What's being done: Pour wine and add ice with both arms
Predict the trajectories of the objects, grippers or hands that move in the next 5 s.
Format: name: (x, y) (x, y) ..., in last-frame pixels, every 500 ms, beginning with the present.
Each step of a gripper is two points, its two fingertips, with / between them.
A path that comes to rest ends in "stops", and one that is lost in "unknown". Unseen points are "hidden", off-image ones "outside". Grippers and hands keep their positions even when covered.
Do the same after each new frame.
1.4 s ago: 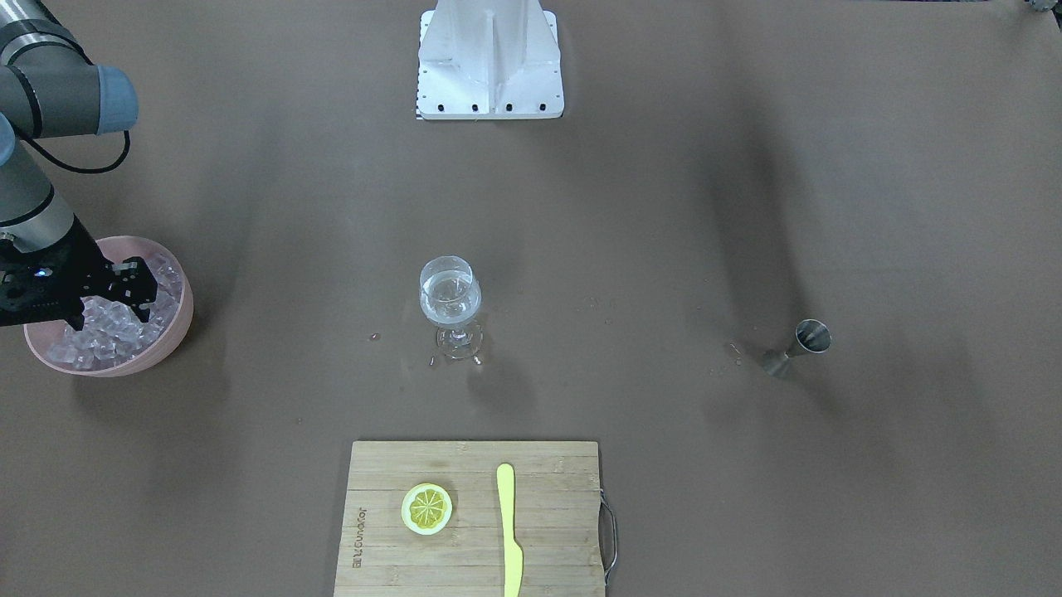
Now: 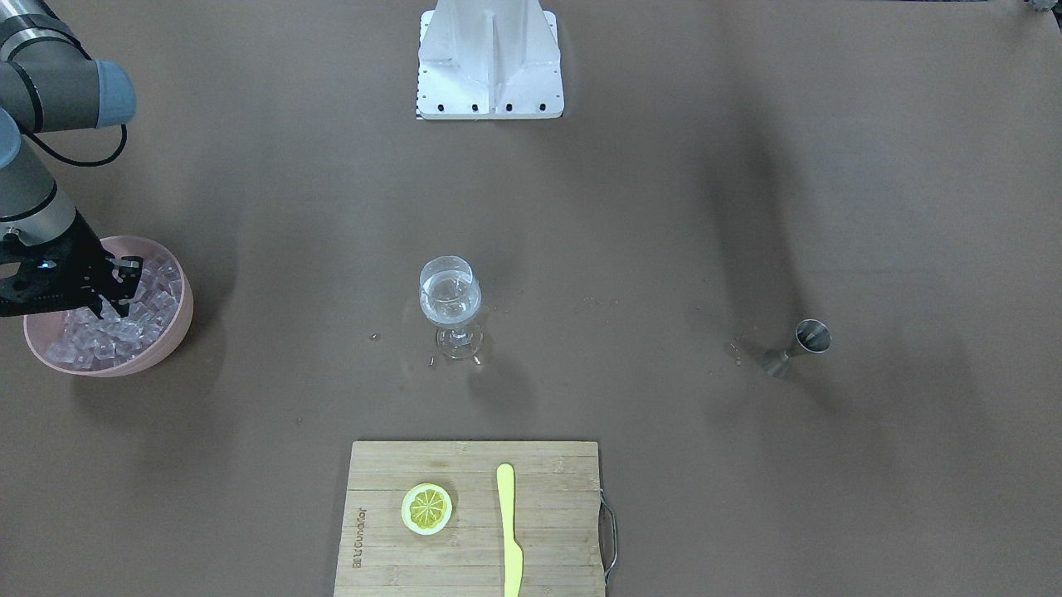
clear ice cube: (111, 312) (126, 297) (221, 288) (305, 277) (378, 266) (411, 268) (439, 270) (441, 268) (443, 265) (446, 278) (448, 291)
robot's right gripper: (128, 312)/(104, 315) (140, 299)/(122, 302) (226, 293)/(208, 298) (343, 270)/(326, 275) (392, 267)/(374, 271) (435, 270)/(417, 273) (455, 277)/(437, 280) (457, 274)/(439, 276) (456, 273)/(439, 275) (457, 273)/(438, 276) (468, 271)/(428, 277)

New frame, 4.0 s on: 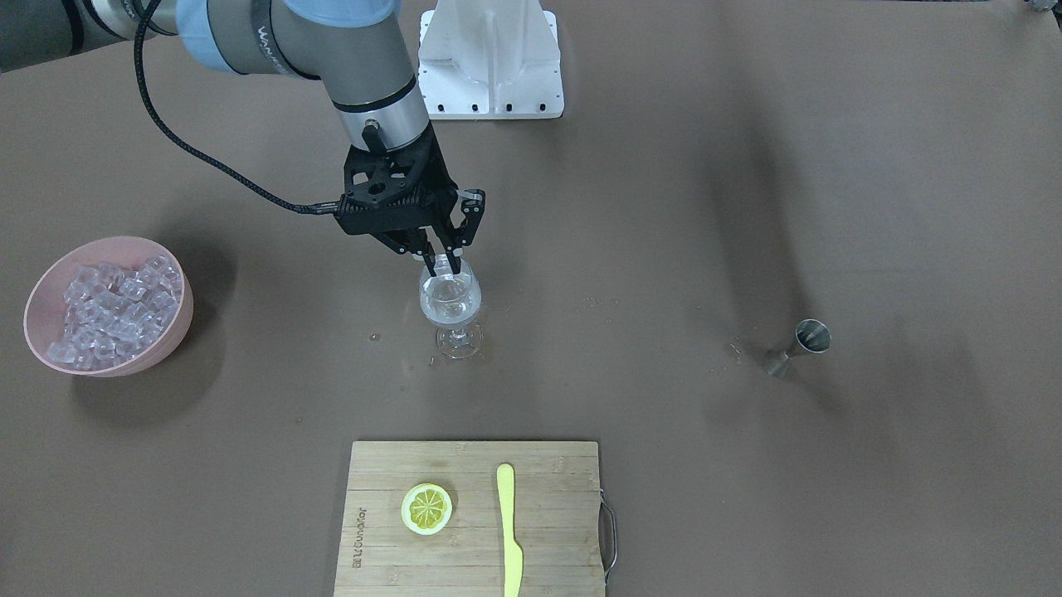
clear ice cube: (443, 265) (446, 278) (448, 291) stops
robot's right gripper: (456, 273)/(439, 275) (457, 273)/(438, 276) (468, 271)/(428, 277) (480, 264)/(408, 274) (399, 273)/(322, 285) (154, 297)/(67, 323) outside outside outside outside outside

